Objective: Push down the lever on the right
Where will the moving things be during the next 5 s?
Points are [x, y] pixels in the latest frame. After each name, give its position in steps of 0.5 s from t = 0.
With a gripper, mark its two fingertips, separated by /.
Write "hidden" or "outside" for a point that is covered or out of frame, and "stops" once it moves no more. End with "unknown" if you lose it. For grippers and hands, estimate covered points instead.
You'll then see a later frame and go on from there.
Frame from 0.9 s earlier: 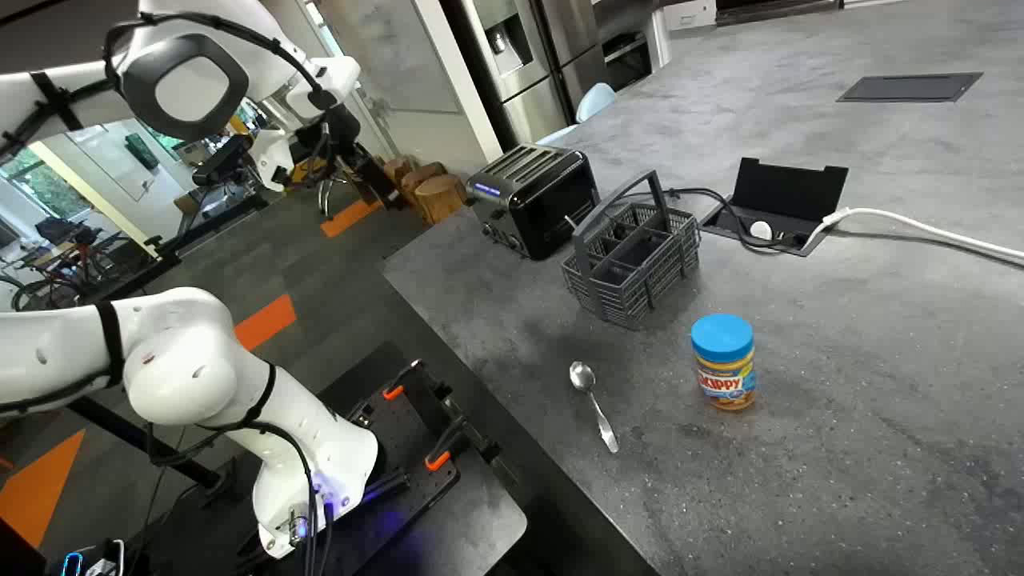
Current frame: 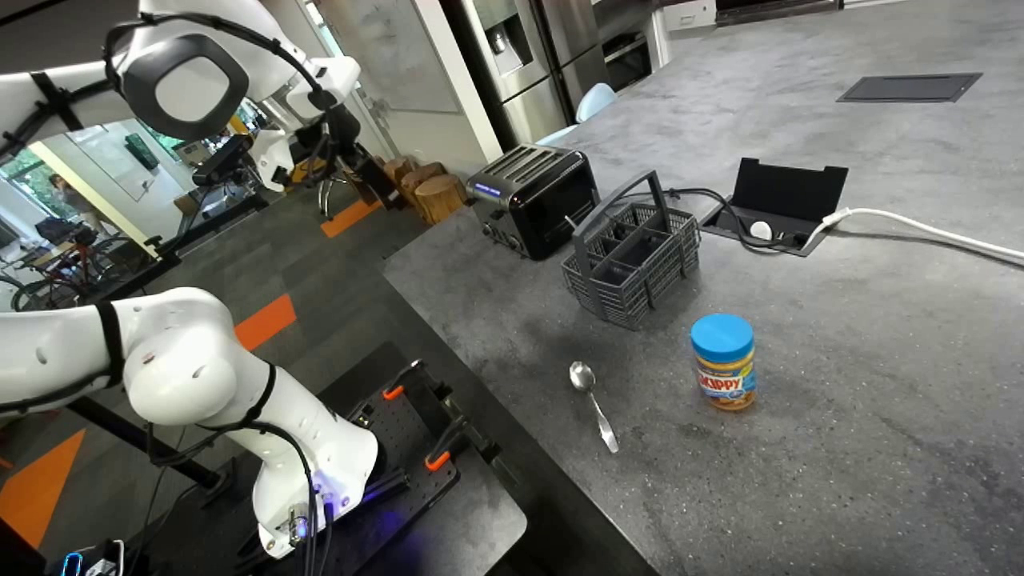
gripper: [406, 204]/[386, 185] [411, 200]/[391, 182] [453, 212]/[431, 197] [470, 224]/[448, 210] [471, 221]/[451, 206] [478, 211]/[468, 204] [480, 210]/[480, 210] [486, 210]/[486, 209] [490, 212]/[490, 212] stops

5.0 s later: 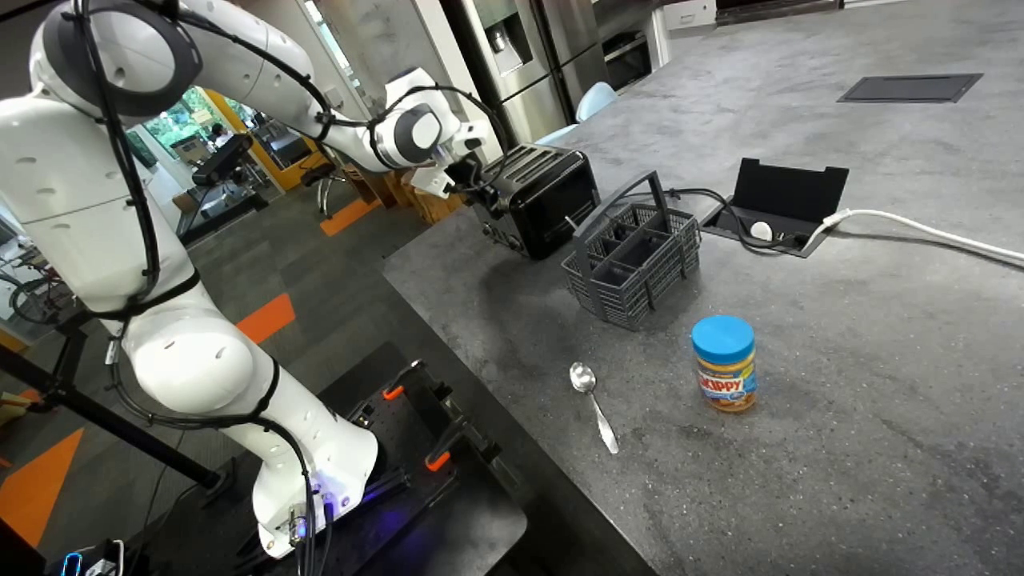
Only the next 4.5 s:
black toaster lever: [498, 214] [499, 218] [501, 221] [506, 230] stops
gripper: [497, 215]/[497, 215] [499, 220]/[499, 219] [501, 223]/[501, 223] [504, 231]/[504, 230] [506, 234]/[506, 234] [508, 236]/[507, 236] [507, 235]/[506, 235] [489, 205]/[489, 205] [464, 166]/[464, 166] [450, 157]/[450, 157]

